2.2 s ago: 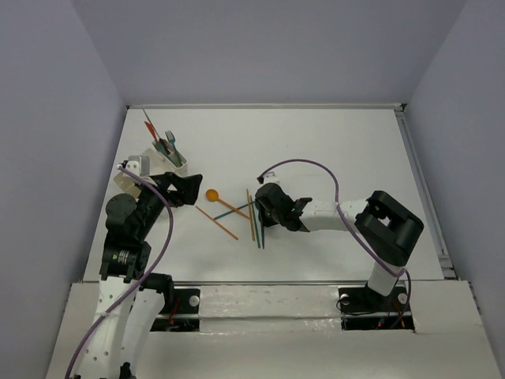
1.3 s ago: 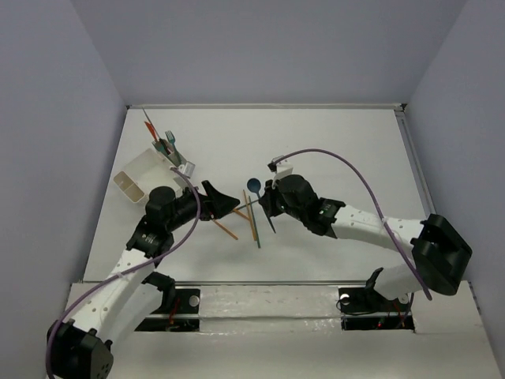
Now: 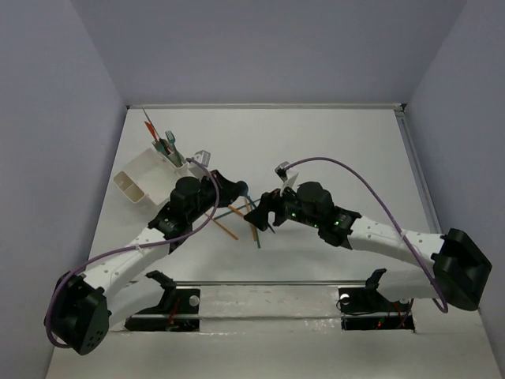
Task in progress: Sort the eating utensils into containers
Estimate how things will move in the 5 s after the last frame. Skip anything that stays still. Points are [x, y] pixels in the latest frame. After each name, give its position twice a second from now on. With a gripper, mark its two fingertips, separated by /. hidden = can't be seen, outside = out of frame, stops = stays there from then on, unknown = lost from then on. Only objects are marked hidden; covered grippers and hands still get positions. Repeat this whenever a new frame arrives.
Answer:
dark blue spoon: [256, 205] [194, 158] hidden hidden hidden hidden hidden [112, 178] stops
orange spoon: [226, 204] [226, 204] [226, 204] [226, 204] [226, 204] [226, 204] [226, 204] [226, 204] [226, 203] [226, 202] [224, 192]
robot's left gripper: [242, 185]/[243, 185] [172, 141]/[174, 140] [102, 150]/[103, 148] [80, 155]/[81, 153] [85, 165]/[87, 163] [86, 172]/[110, 153] [121, 140]/[149, 125] [175, 174]/[200, 175] [177, 177]/[203, 179] [175, 177]/[201, 178] [183, 184]/[204, 179]
robot's right gripper: [244, 216]/[260, 205] [271, 210]/[287, 197] [277, 223]/[294, 210] [274, 227]/[290, 213] [273, 227]/[290, 214] [272, 226]/[284, 219] [249, 216]/[254, 213] [229, 209]/[234, 205] [225, 208]/[231, 203] [225, 203]/[225, 203] [225, 187]/[225, 187]

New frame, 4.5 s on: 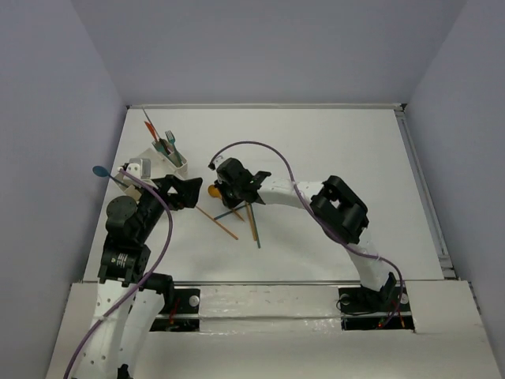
orange spoon: [226, 203] [224, 193] [222, 191] [218, 198] [206, 187] [159, 171] hidden hidden hidden [116, 174] hidden
robot's left gripper: [175, 177]/[201, 178] [182, 183]/[203, 178] [197, 185]/[212, 180] [205, 180]/[208, 179] [196, 171]/[198, 170] [129, 149]/[132, 148] [93, 151]/[95, 150] [80, 146]/[83, 145] [92, 159]/[95, 157] [87, 154]/[114, 136] [124, 136]/[155, 123]
robot's right gripper: [225, 203]/[225, 203] [225, 189]/[225, 189] [220, 195]/[221, 194] [215, 202]/[215, 202] [215, 210]/[229, 195] [250, 217]/[265, 199] [260, 226]/[276, 209] [262, 227]/[278, 209] [262, 226]/[278, 209] [254, 230]/[272, 214] [242, 231]/[246, 227]

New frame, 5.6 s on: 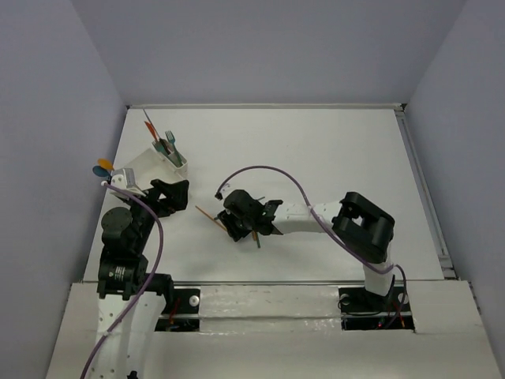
orange chopstick: [216, 223] [219, 219] [216, 212] [207, 199] [202, 193] [194, 189] hidden hidden hidden hidden hidden
teal chopstick: [239, 208] hidden hidden hidden hidden [245, 201] stops
robot's left gripper: [161, 186]/[187, 180] [159, 187]/[185, 180] [158, 190]/[183, 181] [186, 192]/[202, 185] [200, 183]/[201, 183] [191, 174]/[192, 173] [146, 157]/[148, 156] [108, 162]/[109, 161] [104, 166]/[105, 165] [102, 174]/[122, 159] [120, 157]/[148, 142]
robot's right gripper: [230, 233]/[238, 227] [232, 232]/[232, 231] [232, 234]/[232, 234] [222, 213]/[222, 213] [219, 213]/[219, 213] [214, 218]/[228, 206] [240, 230]/[258, 213] [251, 236]/[268, 219] [253, 235]/[270, 218] [255, 232]/[274, 217] [260, 231]/[270, 225]

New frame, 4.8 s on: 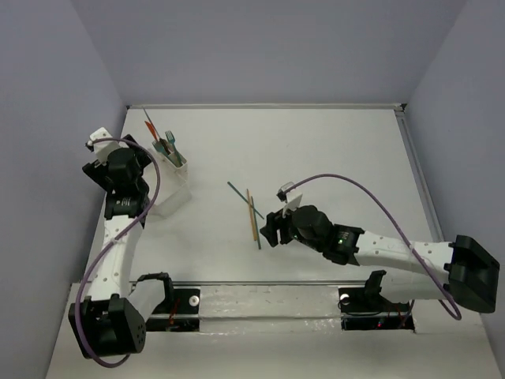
teal chopstick: [256, 223] [256, 223] hidden hidden [253, 223] [254, 217] [235, 201] [226, 196] [218, 190] [190, 179] [140, 167]
orange chopstick: [252, 215] [252, 215] [252, 215] [247, 217] [240, 220] [234, 223] stops
robot's left gripper: [106, 170]/[132, 151] [141, 164]/[171, 155] [156, 166]/[185, 161] [157, 166]/[186, 162] [158, 166]/[186, 162] [176, 170]/[201, 167] [216, 198]/[231, 194] [227, 195]/[234, 193] [226, 183]/[227, 183] [197, 166]/[198, 166] [128, 158]/[130, 157]
robot's right gripper: [260, 229]/[274, 220] [258, 235]/[269, 229] [258, 243]/[271, 236] [259, 243]/[265, 239] [265, 239]/[265, 239] [266, 233]/[266, 233] [249, 221]/[249, 221] [239, 219]/[239, 219] [236, 218]/[240, 215] [242, 225]/[260, 211] [254, 233]/[273, 219]

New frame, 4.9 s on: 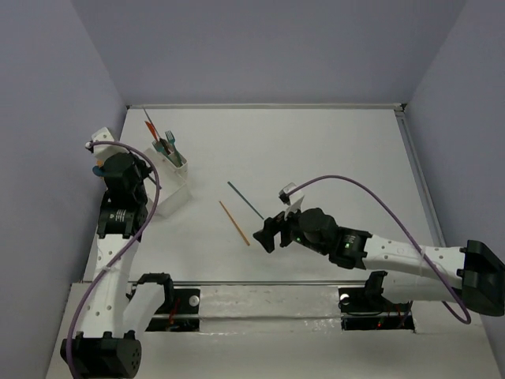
teal chopstick: [140, 167] hidden hidden hidden hidden [129, 179] [129, 179] [129, 179] [129, 179] [129, 179] hidden
orange chopstick: [234, 223] [234, 223] [234, 223] [234, 223] [234, 223] [233, 223] [224, 210] [211, 198] [207, 202] [197, 193] [152, 171]
robot's left gripper: [133, 157]/[135, 156] [106, 165]/[107, 164] [107, 171]/[109, 169] [103, 170]/[129, 149] [126, 159]/[155, 146] [165, 183]/[190, 174] [181, 197]/[201, 188] [196, 198]/[210, 190] [205, 192]/[206, 192] [195, 180]/[196, 180] [134, 149]/[136, 148]
robot's right gripper: [253, 233]/[272, 219] [257, 234]/[275, 219] [258, 234]/[276, 219] [251, 240]/[270, 225] [244, 244]/[258, 234] [242, 238]/[244, 236] [241, 233]/[241, 233] [224, 216]/[224, 216] [222, 223]/[222, 223] [219, 231]/[237, 215] [240, 242]/[257, 224]

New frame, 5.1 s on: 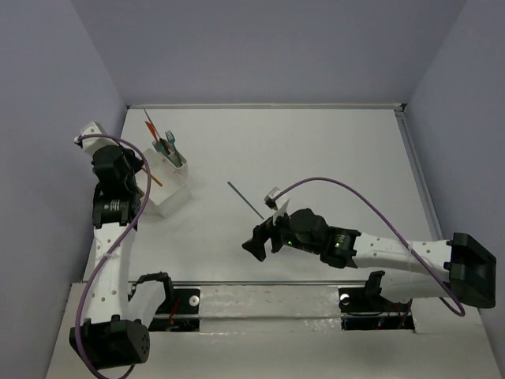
orange chopstick: [142, 167] hidden hidden hidden hidden [125, 185] stops
teal chopstick: [245, 201] [245, 201] [245, 201] [245, 201] [245, 201] [245, 201] [247, 200] [249, 199] [234, 207] [235, 201] [231, 199]
robot's left gripper: [126, 151]/[128, 150] [103, 164]/[104, 163] [103, 169]/[109, 164] [100, 165]/[126, 146] [149, 165]/[176, 157] [171, 172]/[196, 169] [178, 173]/[202, 172] [201, 183]/[218, 178] [220, 184]/[236, 178] [228, 179]/[229, 179] [218, 170]/[219, 170]
robot's right gripper: [242, 244]/[259, 225] [250, 243]/[268, 225] [251, 241]/[269, 224] [248, 234]/[264, 222] [250, 212]/[266, 204] [244, 208]/[254, 202] [250, 204]/[250, 204] [251, 203]/[251, 203] [236, 208]/[236, 208] [238, 206]/[238, 206] [234, 213]/[252, 200]

